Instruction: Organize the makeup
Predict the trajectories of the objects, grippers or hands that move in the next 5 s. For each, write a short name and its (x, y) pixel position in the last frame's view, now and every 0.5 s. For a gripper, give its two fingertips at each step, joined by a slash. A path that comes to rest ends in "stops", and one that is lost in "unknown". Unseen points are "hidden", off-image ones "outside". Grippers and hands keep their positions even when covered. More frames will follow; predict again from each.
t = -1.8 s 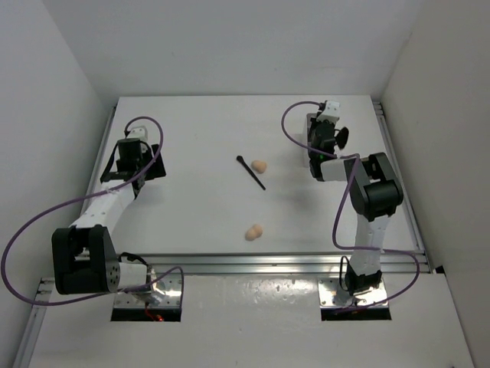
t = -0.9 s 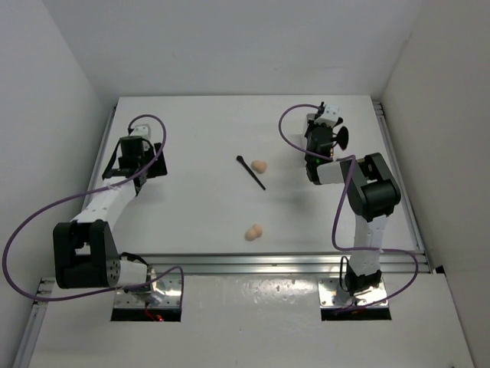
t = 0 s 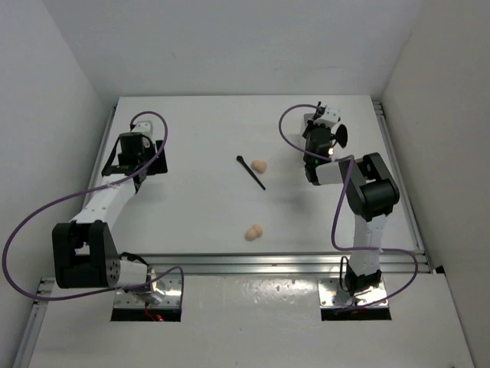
thin black makeup brush: (250, 172) (250, 172) (250, 172) (250, 172) (250, 172) (250, 172) (250, 172) (247, 179) (261, 118) (311, 112) (318, 120)
black powder brush: (315, 119) hidden (328, 128) (328, 128) (328, 128) (328, 128) (328, 128) (328, 128) (328, 128) hidden hidden
robot's right gripper: (315, 118)/(316, 118) (311, 118)/(321, 121) (304, 112)/(323, 113) (286, 125)/(304, 121) (240, 158)/(253, 152) (239, 174)/(253, 168) (242, 169)/(248, 166) (245, 176)/(246, 176) (247, 124)/(248, 124) (320, 105)/(321, 105) (320, 116)/(322, 116)

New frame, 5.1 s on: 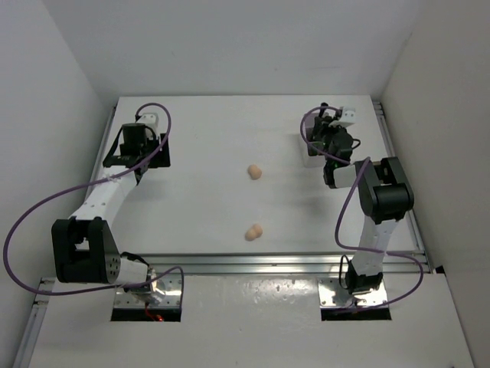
beige teardrop makeup sponge: (255, 172) (255, 172) (255, 172) (255, 173) (255, 174) (265, 137) hidden (311, 121) (310, 120) hidden hidden
robot's left gripper: (149, 158)/(168, 158) (151, 158)/(170, 158) (152, 161)/(171, 161) (150, 164)/(169, 164) (148, 168)/(168, 168) (148, 168)/(168, 169) (150, 171)/(169, 172) (148, 170)/(168, 171) stops
robot's right gripper: (317, 117)/(322, 118) (304, 121)/(324, 121) (260, 141)/(283, 129) (239, 170)/(258, 159) (253, 171)/(254, 170) (283, 106)/(284, 106) (315, 102)/(316, 102) (313, 112)/(314, 113) (314, 110)/(315, 110) (306, 109)/(318, 110) (293, 114)/(311, 113)

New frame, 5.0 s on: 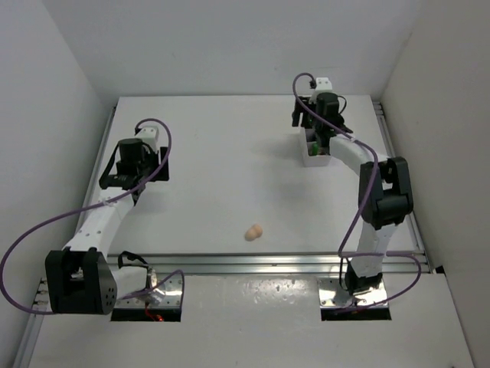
beige gourd-shaped makeup sponge: (253, 232) (253, 232) (253, 232) (254, 231) (258, 221) hidden hidden hidden hidden hidden hidden
robot's left gripper: (147, 167)/(167, 169) (147, 169)/(168, 171) (153, 178)/(175, 181) (152, 180)/(174, 183) (149, 182)/(171, 184) (141, 181)/(163, 181) (138, 177)/(159, 176) stops
robot's right gripper: (293, 114)/(311, 113) (246, 195)/(270, 197) (252, 229)/(273, 239) (250, 229)/(259, 234) (260, 209)/(261, 209) (303, 114)/(304, 115) (308, 115)/(309, 115) (310, 114)/(311, 114) (306, 114)/(307, 115) (314, 112)/(315, 112) (319, 115)/(320, 116)

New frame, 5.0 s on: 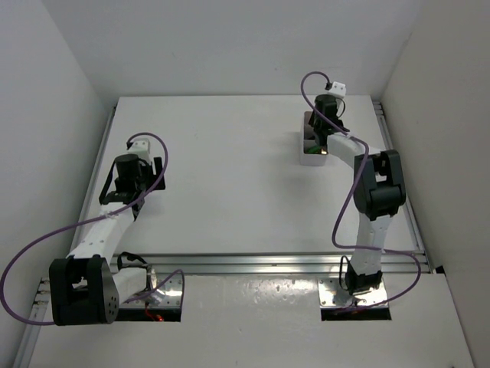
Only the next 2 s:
robot's right gripper: (319, 114)/(320, 115) (309, 114)/(324, 118) (311, 97)/(333, 102) (369, 159)/(397, 173) (361, 199)/(388, 216)

